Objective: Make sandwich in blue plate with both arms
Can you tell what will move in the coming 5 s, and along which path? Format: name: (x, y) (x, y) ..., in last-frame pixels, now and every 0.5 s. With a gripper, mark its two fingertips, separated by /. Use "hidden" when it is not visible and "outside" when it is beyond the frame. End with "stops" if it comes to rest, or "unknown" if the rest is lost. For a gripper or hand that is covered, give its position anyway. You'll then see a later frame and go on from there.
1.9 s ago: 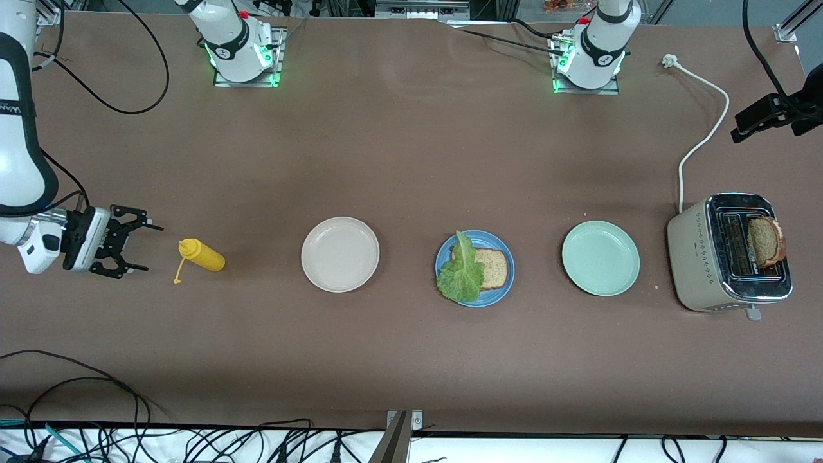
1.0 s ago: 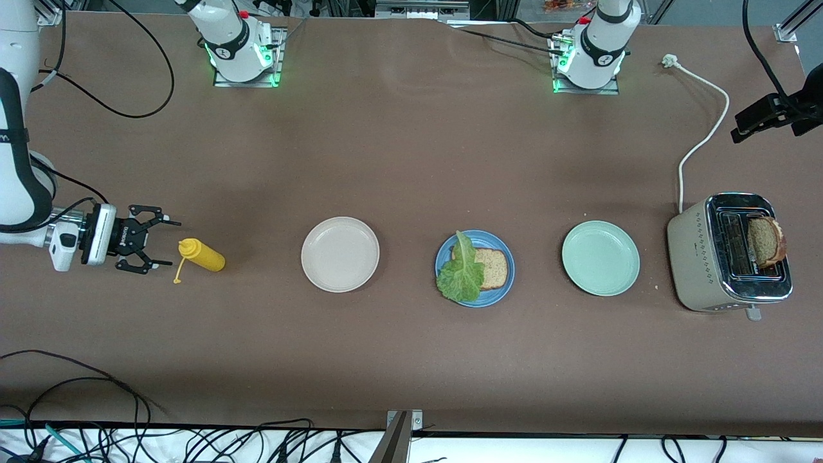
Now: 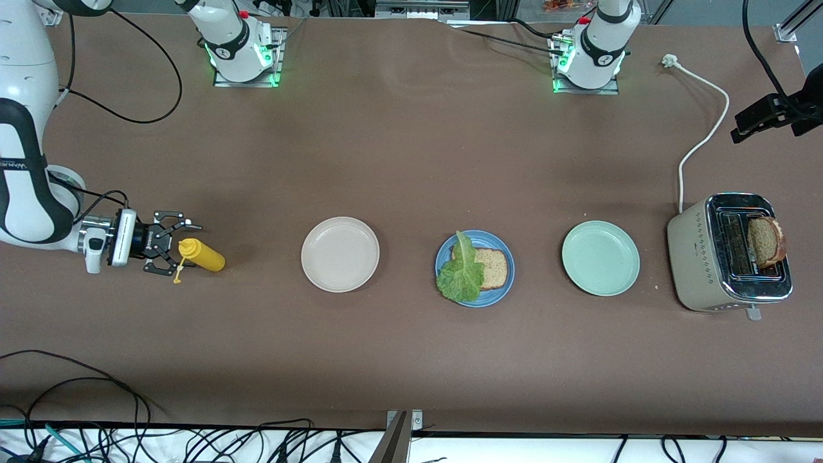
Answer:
yellow mustard bottle: (202, 255) (203, 255) (200, 259) (200, 278) (260, 278) (322, 277) (384, 275) (398, 270) (406, 265) stops
robot's right gripper: (196, 263)/(202, 229) (208, 267)/(213, 233) (212, 264)/(214, 251) (211, 284)/(212, 276) (259, 292)/(261, 283) (322, 298)/(325, 289) (379, 287)/(382, 280) (394, 286)/(397, 279) (412, 269)/(413, 264) (406, 276)/(407, 272) (405, 276)/(405, 274)

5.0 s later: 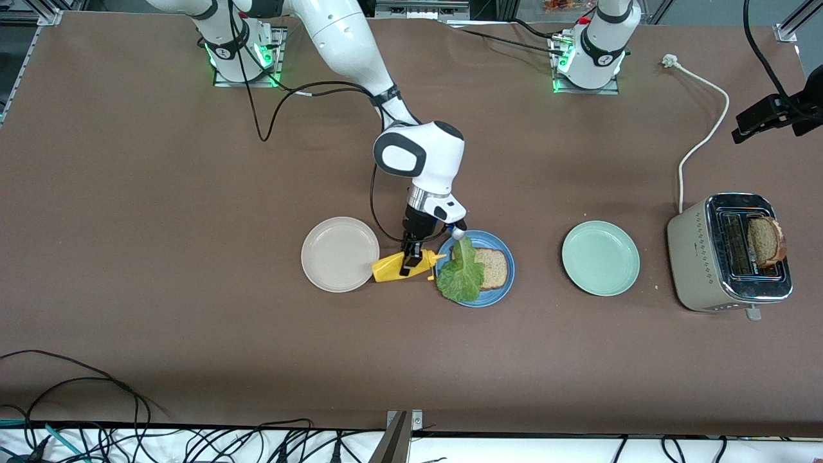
yellow mustard bottle: (405, 265) (402, 264) (401, 263) (402, 262) (400, 260) (336, 263) (295, 265) (255, 270) (241, 266) (235, 259) (230, 253)
robot's left gripper: (736, 137)/(792, 131) (736, 137)/(792, 131) (736, 137)/(792, 131) (732, 149)/(787, 141) (741, 165)/(796, 160) (765, 195)/(814, 197) (776, 211)/(822, 212) (763, 225)/(805, 226) (760, 229)/(797, 230) (767, 231)/(781, 231) (780, 230)/(786, 230)
robot's right gripper: (404, 275)/(404, 273) (400, 273)/(400, 271) (399, 273)/(398, 271) (400, 273)/(400, 271) (399, 271)/(398, 268) (334, 274)/(335, 271) (292, 270)/(294, 267) (250, 277)/(252, 274) (242, 269)/(244, 266) (238, 261)/(239, 258) (240, 256)/(240, 252)

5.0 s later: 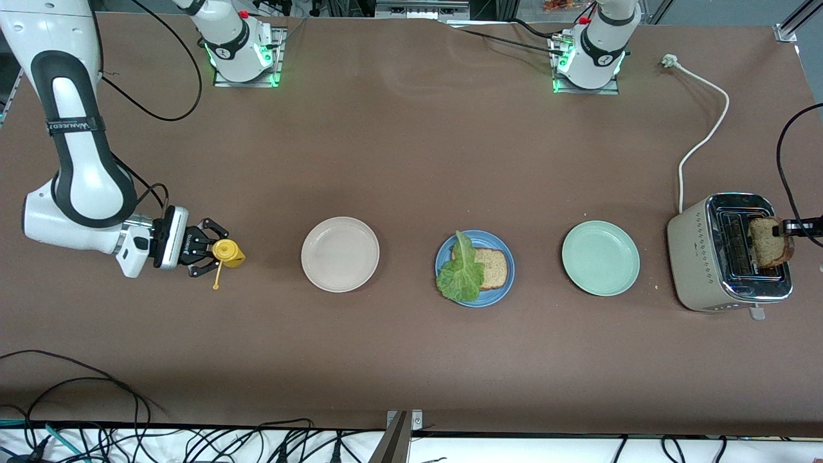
yellow mustard bottle: (230, 253) (226, 248) (223, 242) (216, 244) (220, 244) (218, 238) (220, 232) stops
toasted bread slice: (769, 242) (785, 228) (801, 215) (769, 222) (682, 221) (587, 228) (498, 234) (470, 243) (472, 248) (476, 250) (479, 253)
robot's left gripper: (777, 231)/(783, 231) outside outside (792, 200)/(797, 201) (703, 201)/(706, 202) (605, 209)/(608, 210) (513, 222)/(515, 222) (484, 228)/(486, 229) (485, 239)/(487, 240) (499, 249)/(510, 252) (501, 249)/(518, 254)
robot's right gripper: (239, 257)/(240, 253) (233, 251)/(234, 247) (234, 245)/(235, 241) (227, 247)/(228, 244) (230, 247)/(231, 244) (229, 240)/(230, 237) (232, 233)/(233, 229) (233, 230)/(234, 226) (231, 237)/(234, 219) (215, 246)/(221, 212) (191, 248)/(198, 214)

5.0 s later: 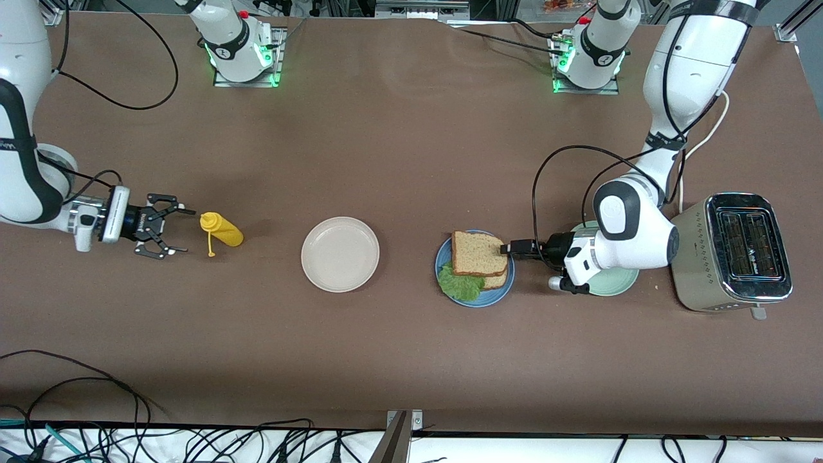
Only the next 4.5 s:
robot's left gripper: (502, 250)/(520, 255) (532, 254)/(556, 262) (577, 232)/(606, 243) (609, 207)/(645, 219) (658, 164)/(705, 177) (704, 112)/(760, 118) (728, 84)/(788, 81) (722, 127)/(779, 123) (735, 130)/(793, 125) (761, 130)/(819, 122)
robot's right gripper: (188, 248)/(195, 214) (157, 258)/(167, 220) (142, 268)/(163, 233) (129, 239)/(161, 212) (111, 224)/(158, 206) (72, 190)/(124, 179) (62, 154)/(116, 148) (53, 152)/(109, 148) (69, 151)/(124, 148) (73, 150)/(129, 148)

